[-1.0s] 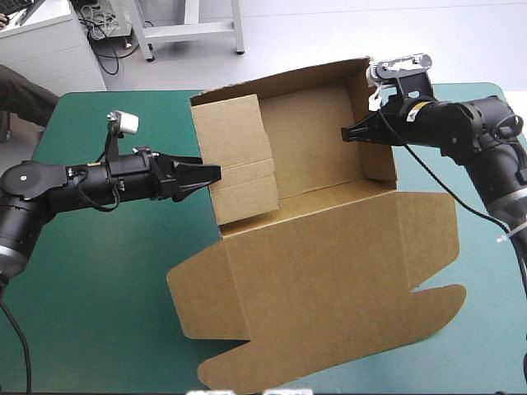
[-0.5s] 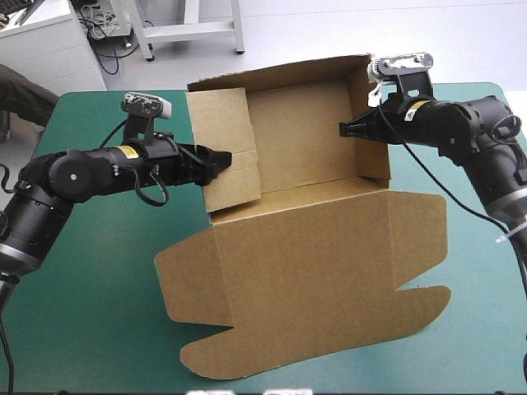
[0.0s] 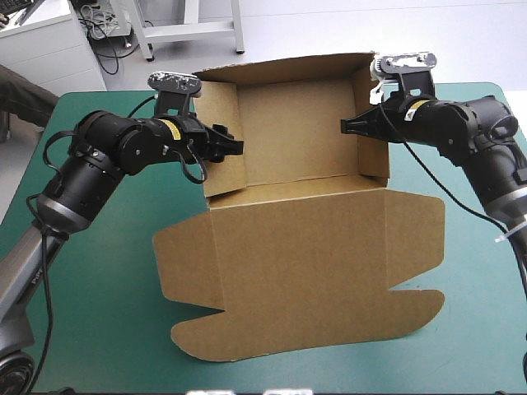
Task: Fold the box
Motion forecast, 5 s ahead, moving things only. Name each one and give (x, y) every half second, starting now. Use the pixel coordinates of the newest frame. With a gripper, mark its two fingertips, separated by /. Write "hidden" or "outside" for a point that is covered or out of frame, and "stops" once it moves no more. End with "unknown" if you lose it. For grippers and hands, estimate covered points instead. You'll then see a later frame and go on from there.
brown cardboard box: (296, 211) (296, 218) (298, 243) (298, 268) (299, 278) (299, 280) (299, 280) (299, 280) (299, 280) (303, 279) (330, 268)
left gripper: (224, 132)/(226, 146) (213, 136)/(222, 142) (216, 155)/(227, 156) (223, 182)/(233, 183) (227, 201)/(238, 205) (212, 183)/(224, 190) (188, 147)/(201, 158) (119, 174)/(121, 184) (103, 262)/(99, 269) (117, 301)/(114, 308) (120, 306)/(116, 313)
right gripper: (368, 128)/(376, 128) (367, 132)/(375, 132) (363, 154)/(372, 154) (358, 183)/(366, 183) (352, 202)/(361, 200) (350, 199)/(361, 198) (350, 187)/(362, 188) (347, 179)/(359, 181) (341, 189)/(350, 187) (354, 189)/(362, 186) (375, 169)/(384, 167)

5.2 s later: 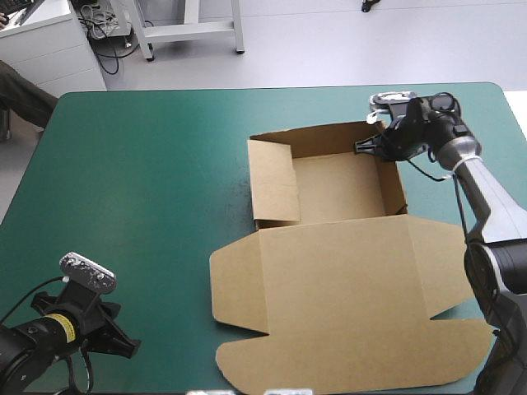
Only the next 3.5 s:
brown cardboard box: (343, 263) (403, 235) (443, 229) (457, 229) (461, 226) stops
left gripper: (119, 306)/(116, 313) (116, 304)/(113, 310) (116, 304)/(113, 310) (117, 304)/(114, 311) (119, 306)/(116, 312) (124, 303)/(120, 309) (132, 294)/(128, 301) (134, 292)/(131, 300)
right gripper: (384, 160)/(392, 158) (464, 145)/(473, 146) outside outside outside outside (457, 143)/(476, 145) (436, 213)/(459, 214)

